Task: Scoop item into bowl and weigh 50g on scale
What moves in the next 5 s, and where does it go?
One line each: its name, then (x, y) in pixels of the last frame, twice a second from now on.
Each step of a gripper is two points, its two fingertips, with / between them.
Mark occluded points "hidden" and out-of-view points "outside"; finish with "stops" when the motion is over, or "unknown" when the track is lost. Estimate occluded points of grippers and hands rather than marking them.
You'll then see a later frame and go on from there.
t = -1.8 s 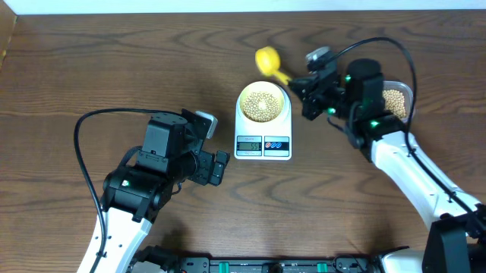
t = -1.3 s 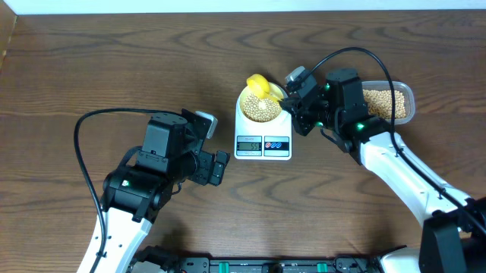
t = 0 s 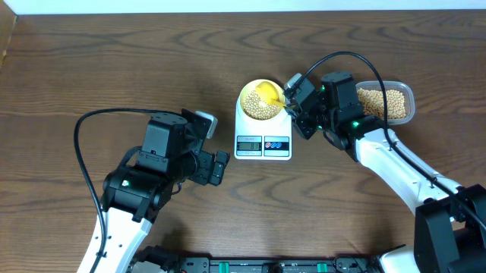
yellow measuring scoop: (271, 96) (264, 102) (263, 103) (266, 101) (272, 98) (276, 95) (282, 92) (296, 80) (309, 68) (344, 75) (383, 88)
robot's right gripper: (288, 108)/(288, 108) (281, 115)/(281, 115) (279, 117)/(279, 117) (281, 115)/(281, 115) (294, 109)/(294, 109) (294, 108)/(294, 108) (297, 107)/(297, 107) (293, 108)/(293, 108) (324, 86)/(324, 86) (381, 92)/(381, 92) (408, 110)/(408, 110)

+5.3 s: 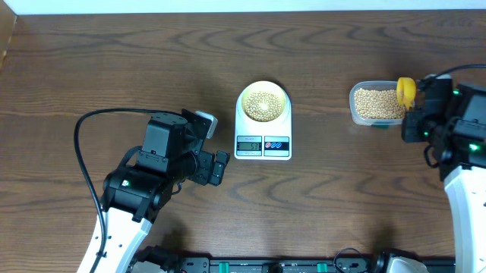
yellow measuring scoop: (407, 96) (396, 82) (330, 40) (287, 74) (271, 92) (272, 95) (272, 95) (269, 100) (266, 103) stops
robot's right gripper: (412, 111)/(412, 111) (403, 100)/(403, 100) (340, 65)/(340, 65) (288, 95)/(288, 95) (290, 105)/(290, 105) (289, 106)/(289, 106) (289, 108)/(289, 108) (285, 115)/(285, 115) stops

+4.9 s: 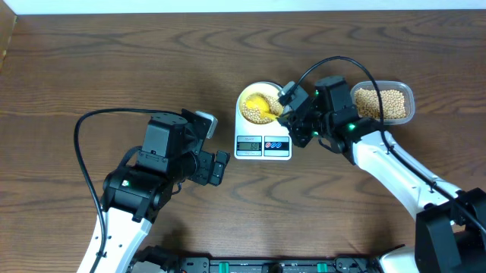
yellow measuring scoop: (262, 107) (273, 99) (277, 91) (278, 87) (283, 79) (317, 60) (353, 60) (382, 80) (404, 96) (412, 97) hidden
robot's right gripper: (281, 119)/(281, 119) (290, 110)/(290, 110) (294, 105)/(294, 105) (294, 102)/(294, 102) (302, 94)/(302, 94) (333, 78)/(333, 78) (374, 72)/(374, 72) (387, 93)/(387, 93) (412, 118)/(412, 118) (409, 111)/(409, 111) (396, 103)/(396, 103)

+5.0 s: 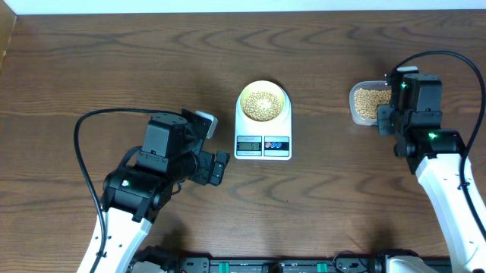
yellow measuring scoop: hidden (367, 33) (327, 29) (292, 38) (282, 54) (274, 68) (266, 82) (264, 93) (266, 94) (270, 95) (270, 96)
robot's right gripper: (396, 103)/(396, 103) (378, 45)/(378, 45) (340, 42)/(340, 42) (301, 59)/(301, 59) (295, 77)/(295, 77) (280, 91)/(280, 91) (280, 97)/(280, 97) (281, 106)/(281, 106) (283, 108)/(283, 108) stops

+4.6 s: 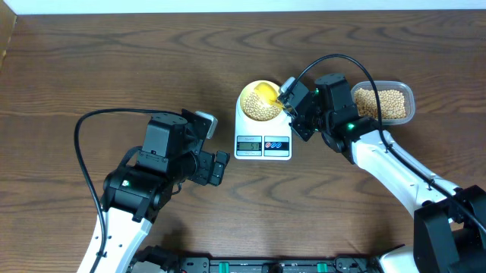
yellow measuring scoop: (270, 96) (270, 96) (269, 97) (267, 99) (265, 100) (264, 102) (264, 103) (264, 103) (264, 103) (265, 101) (268, 99)

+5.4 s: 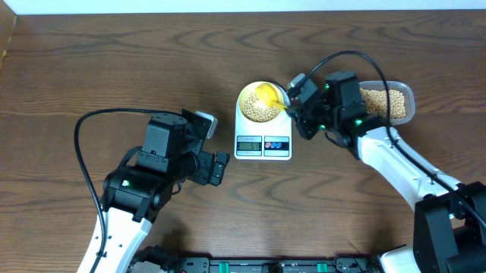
yellow measuring scoop: (271, 97) (266, 102) (264, 102) (268, 98) (273, 94) (273, 90) (268, 93) (265, 95) (264, 97) (262, 99) (261, 100)
robot's right gripper: (288, 110)/(288, 110) (284, 118)/(284, 118) (282, 117)/(282, 117) (286, 112)/(286, 112) (293, 105)/(293, 105) (291, 103)/(291, 103) (284, 110)/(284, 110) (283, 112)/(283, 112) stops

